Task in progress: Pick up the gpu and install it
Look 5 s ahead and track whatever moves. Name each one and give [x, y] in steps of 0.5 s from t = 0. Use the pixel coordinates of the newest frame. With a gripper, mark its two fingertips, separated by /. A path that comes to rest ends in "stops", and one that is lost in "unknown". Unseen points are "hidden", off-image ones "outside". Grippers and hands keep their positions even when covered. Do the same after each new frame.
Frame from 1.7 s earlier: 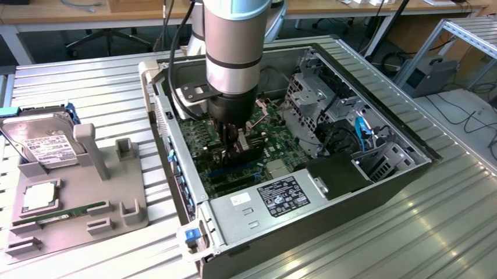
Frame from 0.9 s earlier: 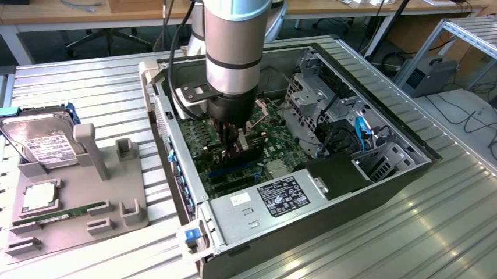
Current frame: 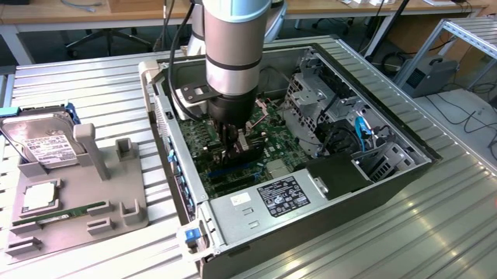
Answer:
gripper: [227, 154]/[230, 160] [227, 155]/[230, 161] [227, 155]/[230, 161] [227, 155]/[230, 161] [227, 155]/[230, 161] [226, 154]/[231, 162] [226, 152]/[232, 163] [226, 145]/[232, 156] [226, 138]/[232, 149] [232, 141]/[233, 143] [238, 140]/[238, 141]

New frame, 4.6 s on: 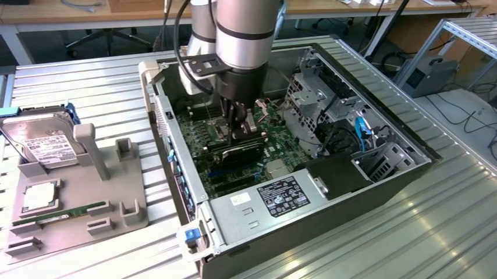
gripper: [234, 141]/[234, 142] [239, 140]/[239, 140] [241, 140]/[241, 140] [241, 140]/[241, 140] [235, 142]/[235, 142] [227, 146]/[227, 146] [221, 149]/[221, 149] [217, 151]/[217, 151] [214, 153]/[214, 153] [211, 154]/[211, 155] [211, 155]/[211, 155]

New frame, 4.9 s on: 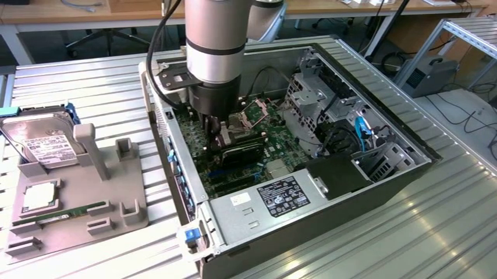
gripper: [211, 155]/[211, 155] [211, 155]/[211, 155] [210, 155]/[211, 155] [211, 151]/[211, 151] [212, 149]/[212, 150] [216, 149]/[216, 149] [216, 148]/[216, 149] [217, 149]/[217, 149] [218, 149]/[218, 149] [222, 148]/[222, 148] [223, 147]/[223, 148]

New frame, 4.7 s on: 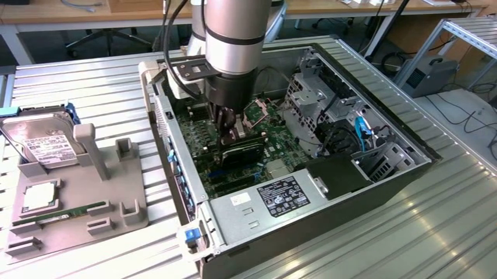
gripper: [223, 147]/[223, 148] [222, 145]/[224, 150] [220, 143]/[226, 152] [220, 140]/[228, 155] [230, 142]/[238, 156] [231, 142]/[238, 155] [232, 147]/[236, 153] [233, 148]/[236, 154] stops

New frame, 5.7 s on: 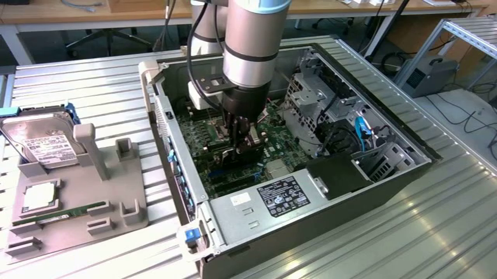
black graphics card: [232, 159] [232, 159] [232, 159] [232, 159] [232, 158] [233, 155] [233, 153] [234, 152] [237, 150] [242, 147] [243, 144]
gripper: [233, 151]/[237, 157] [233, 151]/[237, 157] [233, 151]/[237, 157] [233, 151]/[237, 157] [234, 149]/[237, 155] [234, 146]/[238, 152] [234, 145]/[238, 151] [235, 144]/[238, 150] [241, 142]/[245, 148] [245, 141]/[249, 147] [246, 138]/[250, 144]

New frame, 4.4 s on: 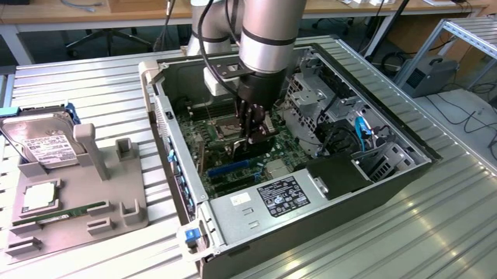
gripper: [245, 141]/[249, 147] [246, 139]/[250, 145] [247, 134]/[251, 140] [245, 130]/[248, 137] [244, 130]/[248, 136] [248, 129]/[252, 135] [250, 128]/[254, 134] [251, 130]/[255, 136] [252, 131]/[255, 137] stops

